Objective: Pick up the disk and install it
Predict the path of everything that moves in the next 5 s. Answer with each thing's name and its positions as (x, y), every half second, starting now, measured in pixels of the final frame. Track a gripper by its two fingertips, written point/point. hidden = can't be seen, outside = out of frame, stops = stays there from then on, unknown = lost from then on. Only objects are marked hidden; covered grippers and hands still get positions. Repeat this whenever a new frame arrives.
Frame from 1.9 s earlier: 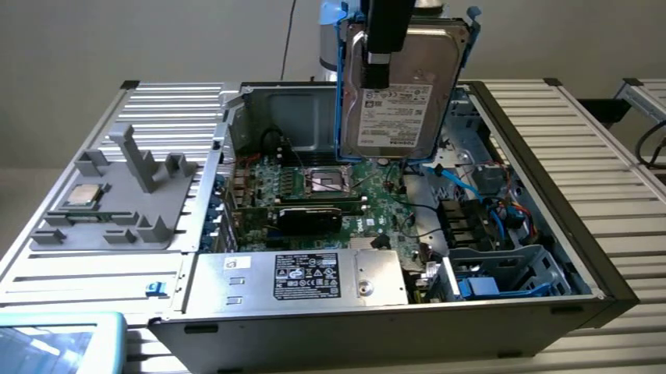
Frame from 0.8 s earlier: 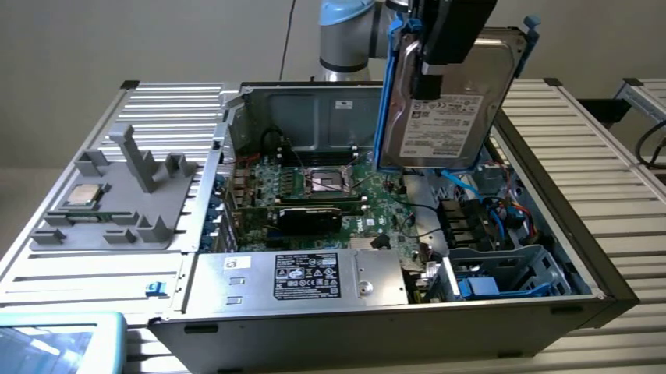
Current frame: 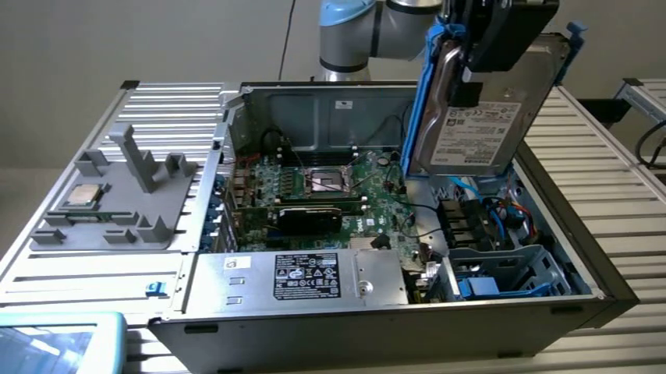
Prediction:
hard disk in blue caddy: (482, 105) (500, 110) (518, 116) (537, 121) (555, 127) (567, 134) (578, 141) (587, 148) (591, 155) stops
gripper: (453, 86)/(461, 103) (473, 87)/(483, 104) (493, 88)/(505, 107) (511, 95)/(524, 114) (525, 104)/(540, 125) (540, 113)/(557, 135) (553, 120)/(572, 144) (557, 126)/(575, 150) (562, 133)/(581, 158) stops

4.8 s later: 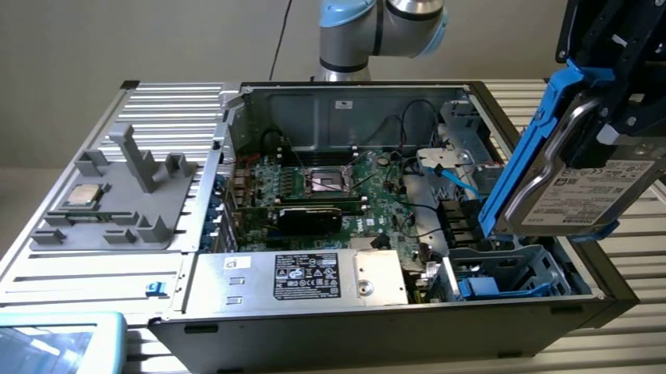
hard disk in blue caddy: (592, 156) (592, 156) (591, 157) (587, 159) (584, 161) (581, 163) (579, 165) (574, 169) (567, 178) (562, 183) (558, 189)
gripper: (563, 134)/(582, 159) (563, 134)/(582, 159) (563, 134)/(582, 159) (560, 136)/(579, 161) (554, 140)/(572, 164) (550, 141)/(568, 166) (548, 143)/(567, 168) (543, 149)/(562, 173) (538, 157)/(556, 181) (532, 165)/(549, 189) (527, 169)/(543, 193)

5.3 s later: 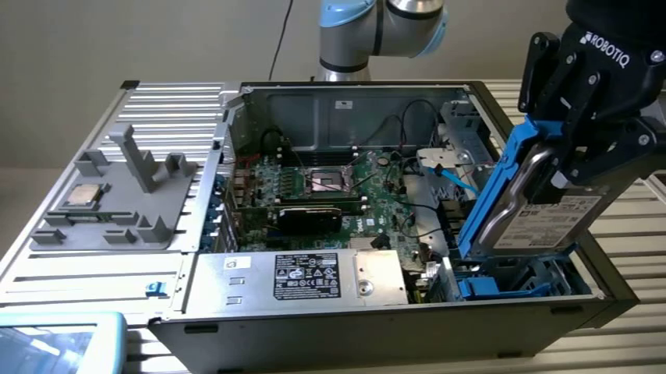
hard disk in blue caddy: (556, 191) (551, 194) (550, 198) (552, 203) (550, 206) (548, 209) (546, 211) stops
gripper: (526, 172)/(542, 196) (522, 175)/(537, 199) (522, 179)/(536, 203) (523, 183)/(537, 207) (522, 186)/(536, 211) (520, 190)/(534, 215) (518, 193)/(532, 218) stops

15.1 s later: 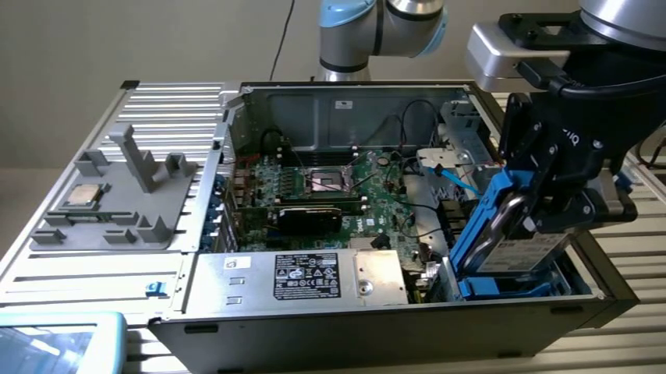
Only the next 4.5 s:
hard disk in blue caddy: (529, 226) (529, 226) (519, 242) (494, 281) (489, 289) stops
gripper: (507, 207)/(518, 231) (506, 207)/(518, 231) (506, 206)/(519, 233) (503, 198)/(524, 239) (503, 198)/(524, 239) (503, 198)/(524, 239) (503, 198)/(524, 239) (512, 197)/(534, 239) (534, 195)/(557, 236) (540, 189)/(564, 227)

